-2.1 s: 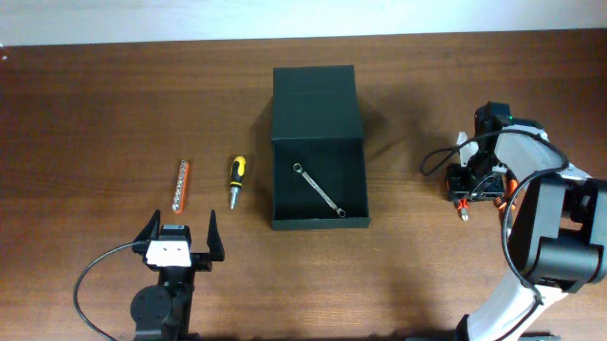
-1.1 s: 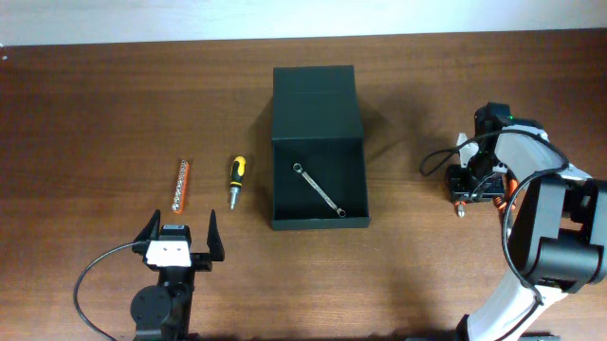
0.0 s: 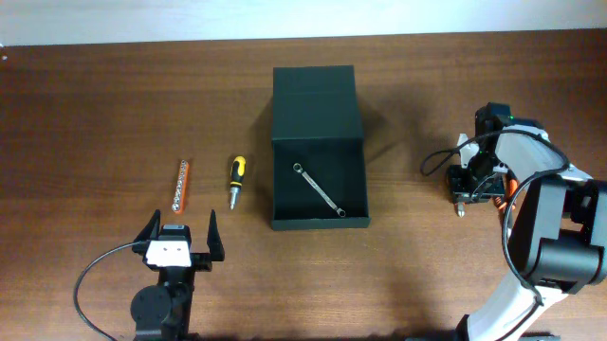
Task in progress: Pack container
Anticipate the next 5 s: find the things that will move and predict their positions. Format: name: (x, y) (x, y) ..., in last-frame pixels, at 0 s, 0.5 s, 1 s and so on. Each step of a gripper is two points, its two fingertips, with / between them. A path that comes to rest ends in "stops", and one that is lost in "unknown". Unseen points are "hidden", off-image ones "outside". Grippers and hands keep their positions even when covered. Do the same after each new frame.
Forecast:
small red-handled cutters: (461, 193) (461, 187) (455, 169) (440, 135) (379, 149) (335, 161) (326, 167) (328, 178) (329, 184) stops
robot's right gripper: (457, 201)/(461, 201) (457, 201)/(461, 201) (463, 180)/(467, 180) (440, 141)/(444, 140) (368, 157)/(370, 155) (334, 164)/(336, 162) (330, 175)/(332, 172) (334, 194)/(337, 192) (331, 193)/(336, 188) (321, 200)/(345, 179) (339, 127)/(381, 104)

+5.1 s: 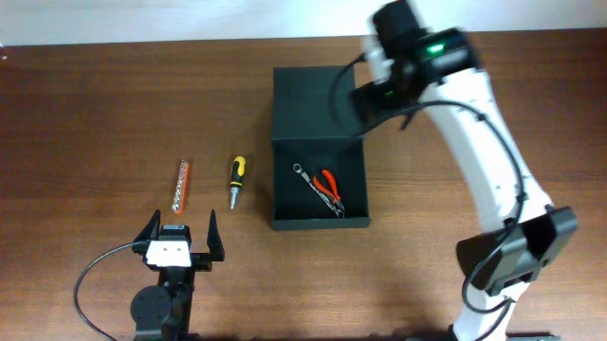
robot's right gripper: (366, 114)/(413, 98) (502, 127)/(556, 143) (487, 162)/(537, 170) (473, 164)/(517, 164) (465, 181)/(508, 181) (464, 182)/(507, 182) (471, 183)/(514, 185) (467, 186)/(509, 189) (465, 190)/(506, 193) stops

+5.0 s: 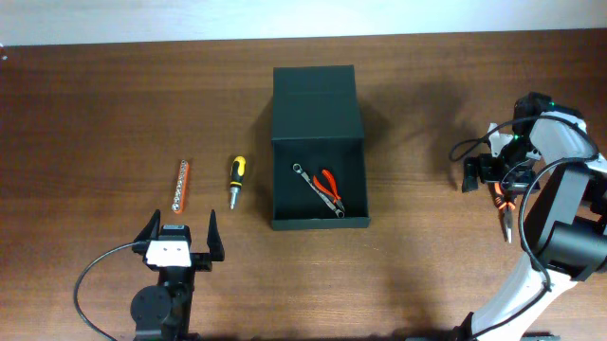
orange and black long-nose pliers: (505, 201) (505, 201) (506, 201) (505, 202) (501, 203) (500, 203) (499, 203) (500, 202) (504, 191) (505, 157) (453, 152)
robot's right gripper: (465, 190)/(506, 193) (464, 191)/(505, 194) (463, 193)/(504, 196) (471, 194)/(498, 196) (477, 195)/(492, 196) (479, 195)/(490, 196) (481, 194)/(488, 194) (482, 193)/(487, 194) (488, 184)/(489, 185) (496, 142)/(496, 142) (397, 119)/(398, 118)

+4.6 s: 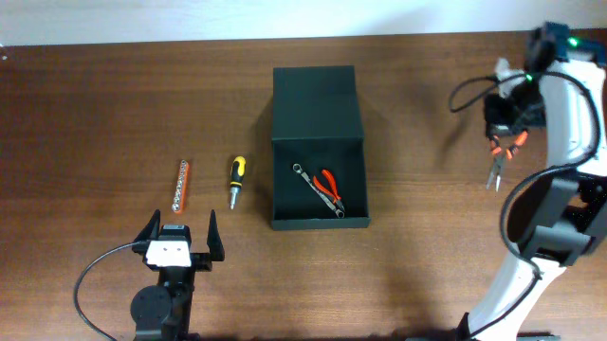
orange and black long-nose pliers: (506, 149) (439, 153) (373, 157) (333, 159) (333, 165) (333, 172) (331, 174) (331, 181) (331, 188) (329, 192) (328, 195)
robot's right gripper: (485, 130)/(485, 130) (377, 124)/(378, 124) (323, 150)/(323, 150) (308, 154)/(308, 154) (308, 156)/(308, 156) (310, 168)/(311, 168) (307, 169)/(307, 169) (311, 181)/(311, 181) (307, 183)/(307, 182) (310, 193)/(311, 191) (307, 197)/(313, 186)

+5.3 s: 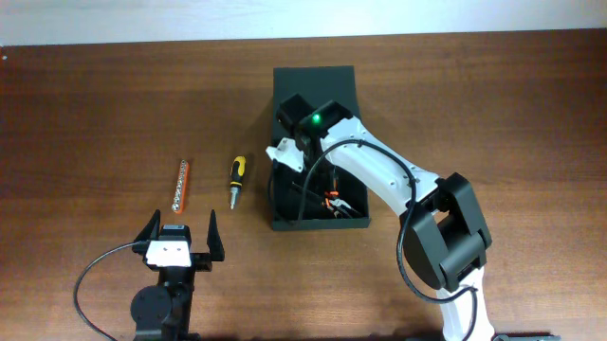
robot's left gripper: (160, 212)/(212, 212) (160, 212)/(212, 212) (160, 212)/(212, 212) (160, 212)/(212, 212) (160, 211)/(211, 211) (156, 207)/(211, 212) (172, 171)/(222, 173) (198, 162)/(243, 162) (185, 163)/(231, 163) (213, 165)/(257, 172) (217, 155)/(259, 164)
robot's right gripper: (304, 203)/(320, 172) (325, 116)/(364, 88) (493, 79)/(549, 87) (547, 108)/(599, 128) (534, 124)/(584, 144) stops

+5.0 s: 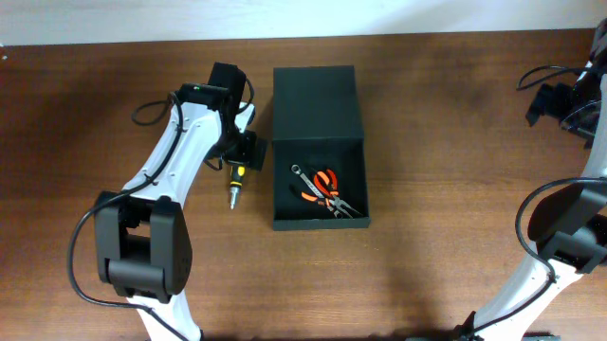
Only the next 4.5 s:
robot's left gripper: (217, 155)/(259, 164) (220, 149)/(260, 160) (210, 168)/(250, 176) (213, 168)/(252, 176) (218, 178)/(258, 184) (218, 174)/(258, 180) (218, 174)/(258, 180) (218, 177)/(257, 183) (218, 177)/(257, 183) (222, 177)/(250, 181)

